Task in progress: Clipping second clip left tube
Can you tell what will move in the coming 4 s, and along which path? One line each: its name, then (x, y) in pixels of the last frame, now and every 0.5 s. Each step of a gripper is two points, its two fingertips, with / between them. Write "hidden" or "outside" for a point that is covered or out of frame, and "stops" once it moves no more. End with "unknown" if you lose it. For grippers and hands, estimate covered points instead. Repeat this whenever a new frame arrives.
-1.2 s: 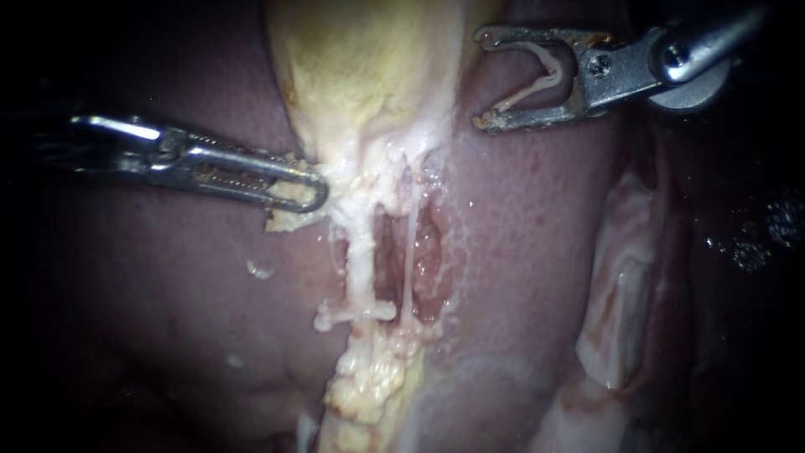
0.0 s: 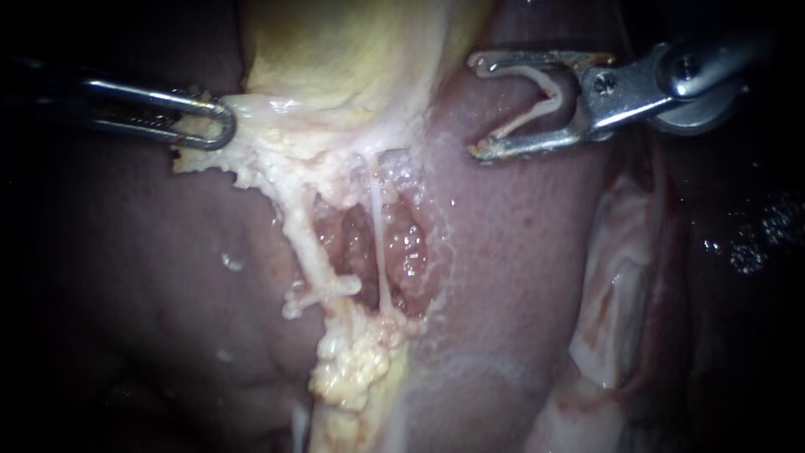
white surgical clip: (525, 102) (471, 203) (424, 266) (404, 275) (380, 280) (342, 299) (325, 322) (315, 334) (312, 336)
white surgical clip: (322, 296) (323, 295) (325, 296) (326, 297) (324, 297) (320, 301) (317, 316) (315, 326) (318, 327)
thick white tissue tube: (311, 254) (312, 255) (314, 256) (314, 257) (314, 257) (311, 259) (304, 265) (302, 273) (304, 276)
left gripper: (235, 123)/(229, 131) (237, 126)/(230, 134) (239, 129)/(233, 136) (241, 130)/(235, 138) (243, 131)/(236, 139) (246, 132)/(239, 140) (247, 135)/(240, 143) (247, 140)/(240, 147) (247, 142)/(240, 150)
right gripper: (472, 62)/(470, 152) (416, 168)/(419, 252) (373, 239)/(376, 314) (355, 252)/(359, 320) (334, 257)/(339, 322) (297, 273)/(302, 341) (272, 298)/(280, 366) (263, 319)/(267, 365) (263, 330)/(267, 352)

